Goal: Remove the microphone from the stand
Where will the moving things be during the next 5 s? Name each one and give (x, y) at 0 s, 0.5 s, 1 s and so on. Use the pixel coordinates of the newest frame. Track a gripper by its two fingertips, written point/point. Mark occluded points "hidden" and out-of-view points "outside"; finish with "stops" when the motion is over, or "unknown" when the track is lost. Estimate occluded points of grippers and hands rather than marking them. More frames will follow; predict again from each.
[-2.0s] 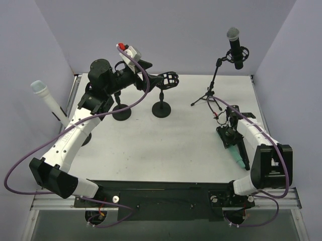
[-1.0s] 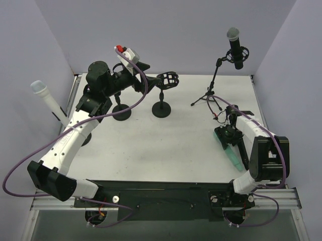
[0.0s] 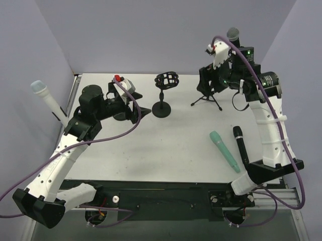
round-base stand with cage mount: (165, 94) (165, 94) (165, 94) (161, 99) (169, 121) (171, 129) (172, 131) (169, 134) (169, 135) (173, 134) (177, 132)
robot's left gripper: (142, 96)/(151, 109) (138, 100)/(147, 112) (137, 97)/(147, 109) (137, 99)/(147, 112) (142, 119)/(150, 131) (159, 123)/(164, 136) (165, 132)/(166, 135) (161, 134)/(161, 138) stops
robot's right gripper: (198, 88)/(211, 80) (166, 75)/(180, 73) (170, 76)/(179, 75) (174, 81)/(177, 80) (182, 104)/(185, 102) (182, 113)/(184, 109) (183, 119)/(191, 109) (183, 115)/(194, 102) (167, 123)/(175, 111) (168, 126)/(175, 112) (169, 127)/(174, 116)

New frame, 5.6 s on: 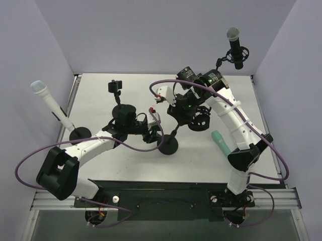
round-base stand with cage mount: (184, 131) (186, 132) (186, 131) (181, 128) (178, 130) (177, 132) (175, 134) stops
robot's left gripper: (162, 130)/(164, 138) (167, 127)/(169, 136) (178, 125)/(179, 132) (174, 124)/(176, 128) (160, 117)/(164, 126) (168, 129)/(168, 137) (169, 131)/(169, 134) (162, 127)/(166, 139) (163, 130)/(164, 141) (167, 132)/(168, 135) (161, 128)/(166, 139)
robot's right gripper: (179, 124)/(180, 117) (190, 127)/(190, 120) (189, 127)/(190, 120) (182, 120)/(187, 115) (181, 123)/(185, 119) (185, 135)/(186, 128) (181, 128)/(185, 122) (180, 126)/(184, 123) (182, 136)/(183, 129) (178, 128)/(181, 122) (175, 124)/(179, 121)

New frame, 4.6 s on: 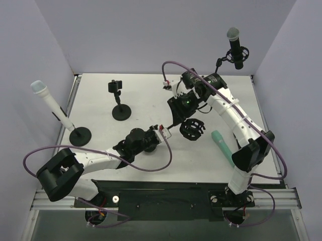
round-base stand with cage mount: (173, 135) (175, 135) (177, 136) (178, 136) (174, 134) (171, 135) (171, 137) (173, 135) (177, 131) (178, 133) (180, 135)
robot's left gripper: (164, 129)/(166, 132) (157, 124)/(162, 135) (162, 129)/(163, 140) (169, 133)/(170, 137) (163, 126)/(165, 130) (158, 128)/(161, 137) (163, 131)/(165, 143) (169, 135)/(169, 135) (168, 123)/(174, 131) (163, 125)/(168, 135) (171, 136)/(172, 137)
robot's right gripper: (175, 124)/(179, 121) (176, 126)/(180, 122) (184, 136)/(184, 128) (183, 132)/(183, 124) (174, 119)/(178, 114) (173, 121)/(178, 118) (176, 135)/(177, 128) (178, 131)/(179, 124) (175, 119)/(182, 116) (182, 129)/(184, 122) (180, 128)/(182, 121)

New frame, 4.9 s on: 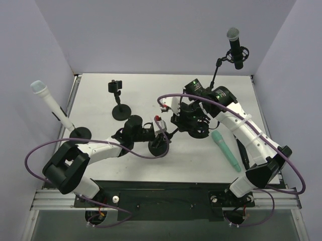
round-base stand with cage mount: (179, 136) (188, 134) (198, 132) (199, 132) (195, 133) (198, 129) (184, 119) (182, 118) (182, 118) (177, 114) (162, 103)
robot's left gripper: (170, 136)/(171, 141) (169, 127)/(173, 132) (159, 123)/(166, 133) (155, 127)/(162, 137) (149, 127)/(156, 136) (147, 128)/(154, 137) (144, 134)/(150, 144) (155, 122)/(162, 132) (171, 112)/(178, 121) (175, 110)/(177, 113) (152, 96)/(155, 99)
robot's right gripper: (180, 130)/(181, 122) (176, 119)/(182, 115) (192, 119)/(198, 114) (192, 124)/(197, 119) (188, 129)/(193, 123) (191, 124)/(196, 119) (178, 113)/(182, 109) (169, 113)/(182, 100) (204, 103)/(223, 91) (214, 108)/(234, 99) (222, 97)/(243, 89)

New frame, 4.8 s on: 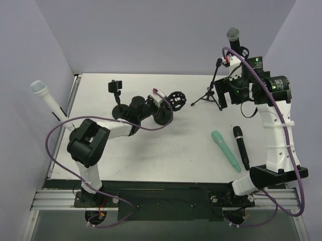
round-base stand with cage mount: (170, 108) (150, 96) stops
black tripod microphone stand: (217, 80) (217, 80) (217, 80) (217, 80) (214, 83) (197, 100) (180, 116) (178, 118) stops
black microphone with silver mesh head: (235, 48) (235, 48) (235, 48) (235, 48) (232, 51) (210, 68) (189, 85) (187, 88) (186, 90) (185, 88) (185, 87)
robot's left gripper: (163, 103)/(166, 105) (144, 92)/(150, 96) (134, 98)/(142, 104) (131, 102)/(139, 110) (136, 101)/(143, 110) (140, 102)/(147, 111) (155, 103)/(161, 114) (177, 99)/(184, 112) (182, 93)/(190, 105) (177, 93)/(186, 106) (180, 86)/(190, 99)
robot's right gripper: (219, 103)/(240, 95) (232, 84)/(256, 77) (240, 60)/(264, 55) (234, 51)/(255, 42) (231, 51)/(244, 44) (214, 59)/(222, 53) (185, 86)/(191, 79) (182, 93)/(188, 86) (183, 93)/(189, 85) (179, 102)/(191, 83) (193, 106)/(208, 86)

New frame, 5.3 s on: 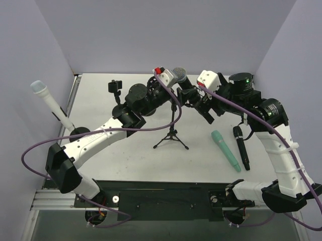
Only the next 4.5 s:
black tripod microphone stand: (177, 118) (175, 114) (174, 109) (171, 110) (171, 114) (171, 116) (171, 116) (170, 115) (170, 114) (171, 112)
black microphone with silver mesh head: (185, 86) (183, 82) (179, 76) (177, 77) (179, 83) (180, 84) (180, 85) (181, 81) (176, 68) (168, 58)
robot's left gripper: (184, 77)/(195, 88) (184, 75)/(191, 81) (180, 68)/(187, 73) (178, 71)/(185, 77) (180, 78)/(186, 84) (181, 78)/(187, 85) (181, 78)/(187, 85) (182, 78)/(188, 85) (177, 59)/(184, 68) (170, 52)/(177, 60)
robot's right gripper: (199, 111)/(212, 92) (189, 105)/(199, 90) (189, 112)/(199, 100) (197, 91)/(214, 82) (191, 78)/(200, 83) (192, 79)/(200, 87) (192, 84)/(199, 90) (193, 87)/(200, 90) (194, 91)/(202, 94) (197, 79)/(209, 74)

